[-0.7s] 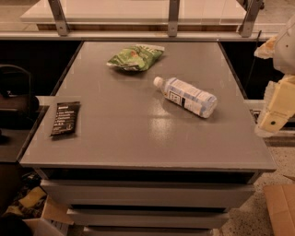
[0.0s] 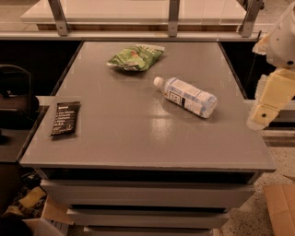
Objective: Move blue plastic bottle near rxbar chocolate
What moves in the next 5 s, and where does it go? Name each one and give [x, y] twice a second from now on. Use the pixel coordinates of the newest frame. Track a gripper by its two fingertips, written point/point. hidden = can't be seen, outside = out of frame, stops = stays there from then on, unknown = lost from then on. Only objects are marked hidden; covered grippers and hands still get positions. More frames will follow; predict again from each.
clear plastic bottle with blue label: [187, 97] [187, 97] [187, 97] [187, 97] [187, 97] [187, 97] [187, 96] [187, 90] [188, 82] [182, 80] [166, 75]
robot gripper: [254, 127]/[253, 50] [233, 117]/[243, 50] [216, 113]/[231, 53] [201, 112]/[218, 58] [186, 110]/[205, 64] [180, 109]/[198, 73] [181, 107]/[195, 88] [181, 101]/[193, 83] [180, 92]/[195, 74] [174, 90]/[190, 73] [156, 84]/[176, 69]

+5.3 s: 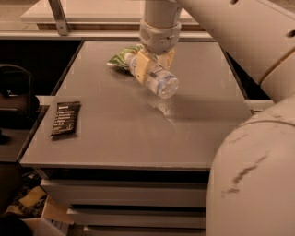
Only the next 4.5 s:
clear plastic bottle with blue label: [152, 75] [131, 80] [115, 85] [107, 89] [102, 92] [98, 93] [96, 94] [95, 96] [97, 99] [99, 101]
robot gripper: [141, 84]/[163, 70] [119, 88]/[144, 76] [101, 94]/[126, 82] [94, 98]/[120, 85] [89, 100]/[115, 87] [85, 101]/[112, 89] [83, 102]/[110, 89] [79, 104]/[112, 88] [73, 107]/[120, 84] [61, 106]/[125, 78]

